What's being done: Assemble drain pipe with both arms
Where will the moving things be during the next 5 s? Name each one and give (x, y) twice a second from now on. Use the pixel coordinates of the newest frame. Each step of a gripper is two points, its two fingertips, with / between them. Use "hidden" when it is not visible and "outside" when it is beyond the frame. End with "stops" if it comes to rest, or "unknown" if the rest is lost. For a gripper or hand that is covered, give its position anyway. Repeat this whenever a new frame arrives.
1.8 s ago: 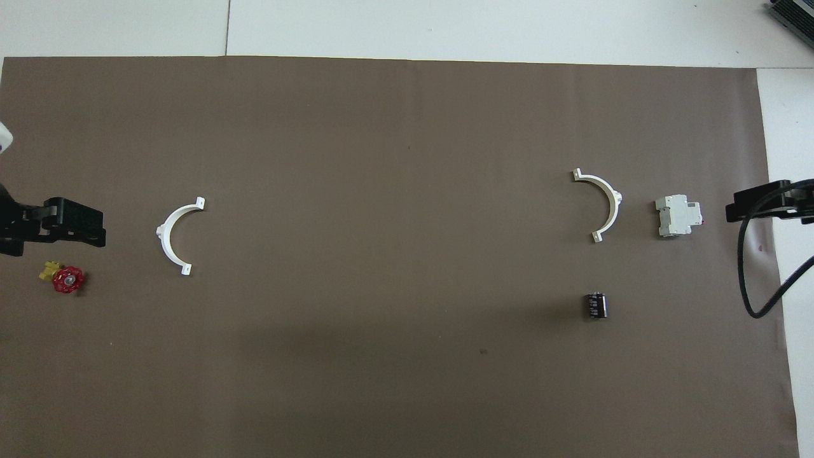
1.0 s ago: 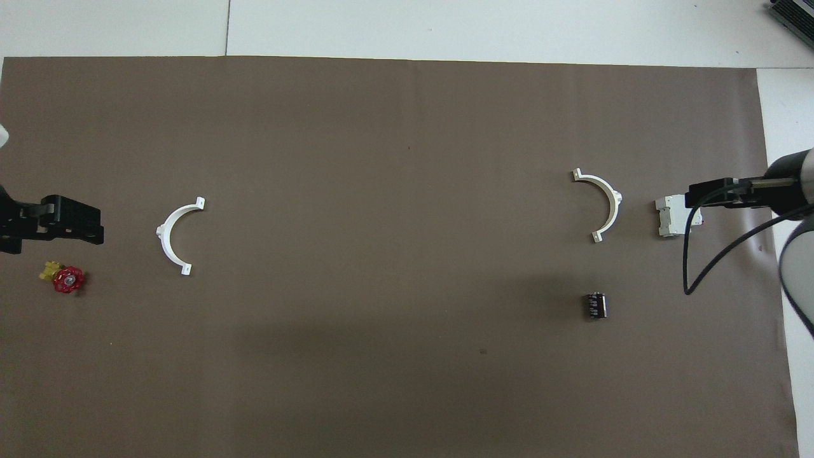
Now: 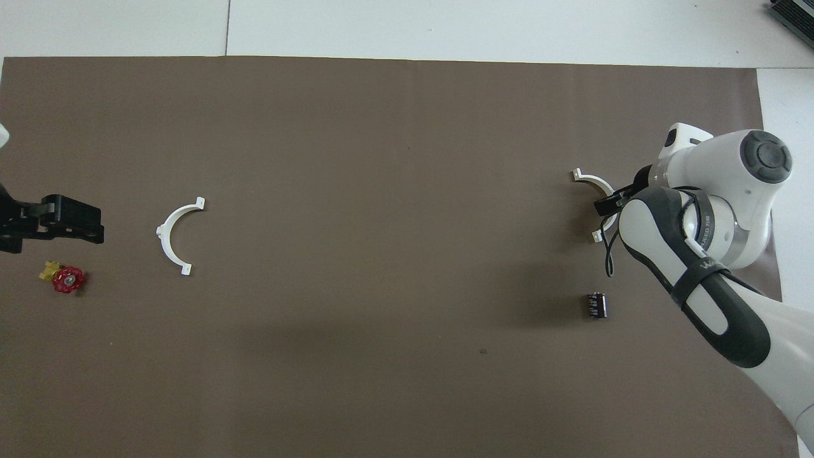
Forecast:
white half-ring pipe clamp: (598, 205) (598, 205) (590, 204) (500, 219) (419, 234) (410, 241) stops
robot's left gripper: (91, 233)/(12, 243) (91, 232)/(12, 242) (91, 232)/(12, 242) (92, 228)/(14, 239) (94, 227)/(16, 237) (98, 221)/(22, 231) (112, 221)/(42, 230) (143, 213)/(81, 221) (172, 198)/(120, 203) (155, 209)/(105, 210) (190, 215)/(145, 220)
robot's right gripper: (637, 184)/(600, 203) (628, 195)/(603, 208) (615, 188)/(606, 192) (524, 198)/(514, 200) (440, 237)/(430, 236) (428, 243)/(419, 242) (430, 246)/(420, 245) (451, 236)/(409, 233) (562, 201)/(510, 200) (683, 222)/(625, 221) (752, 221)/(691, 219)

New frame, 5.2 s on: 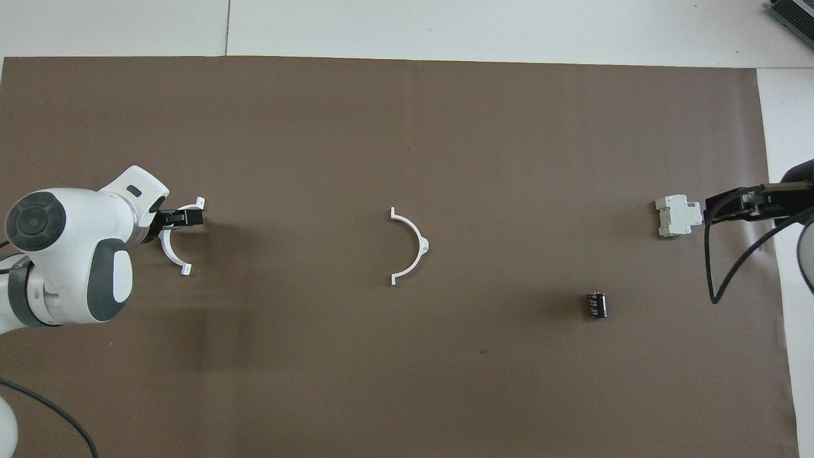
white half-ring pipe clamp: (181, 235) (181, 235) (182, 233) (200, 221) (262, 218) (331, 227) (368, 238) (362, 239) (358, 238) (362, 237) (367, 242)
robot's left gripper: (191, 214)/(146, 220) (187, 218)/(142, 224) (183, 220)/(154, 224) (176, 220)/(167, 221) (253, 212)/(244, 214) (311, 227)/(302, 229) (356, 236)/(346, 238) (348, 234)/(338, 236) (345, 232)/(336, 232) (350, 230)/(340, 230) (356, 234)/(346, 234)
robot's right gripper: (780, 217)/(713, 216) (805, 218)/(732, 217) (791, 221)/(720, 219) stops

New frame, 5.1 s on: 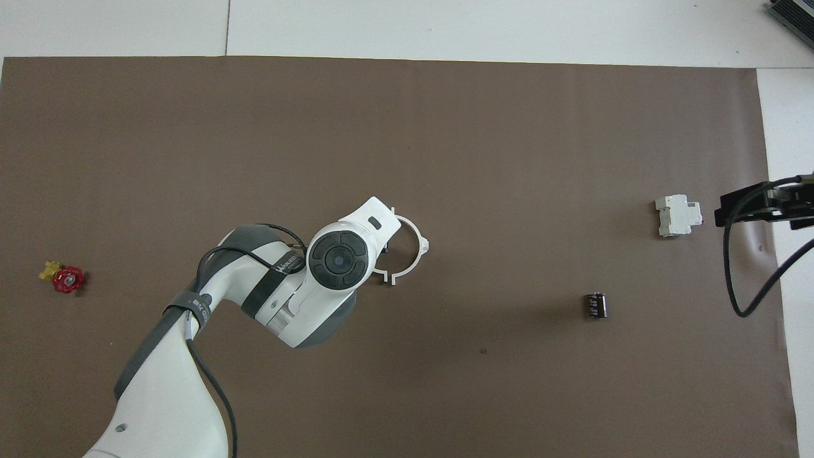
robot's left gripper: (357, 237)/(347, 237) (359, 239)/(349, 239) (363, 239)/(353, 239) (364, 239)/(353, 239) (382, 239)/(338, 238) (376, 233)/(331, 233) (282, 195)/(229, 204) (144, 192)/(82, 199) (115, 208)/(48, 216) (105, 251)/(36, 260) (71, 232)/outside

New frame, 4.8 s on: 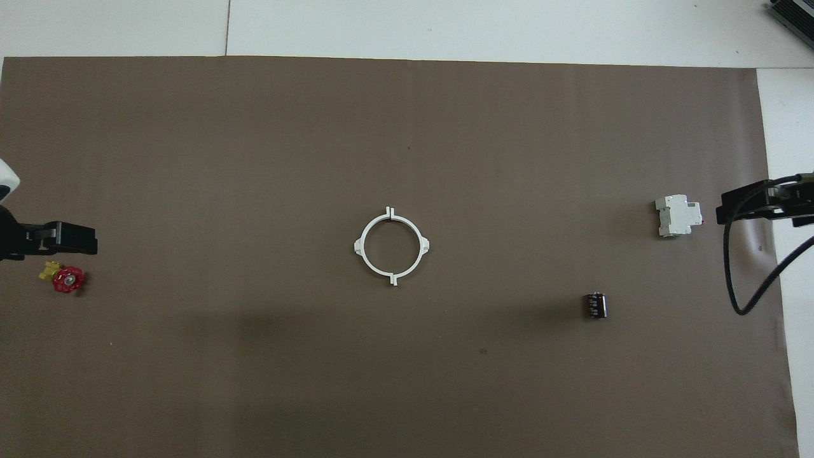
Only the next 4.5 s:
robot's left gripper: (87, 247)/(18, 253) (83, 233)/(9, 237) (85, 232)/(10, 235) (88, 231)/(13, 234) (85, 231)/(10, 234) (84, 230)/(9, 234) (84, 230)/(9, 233) (76, 226)/(0, 230) (71, 219)/outside (60, 187)/outside

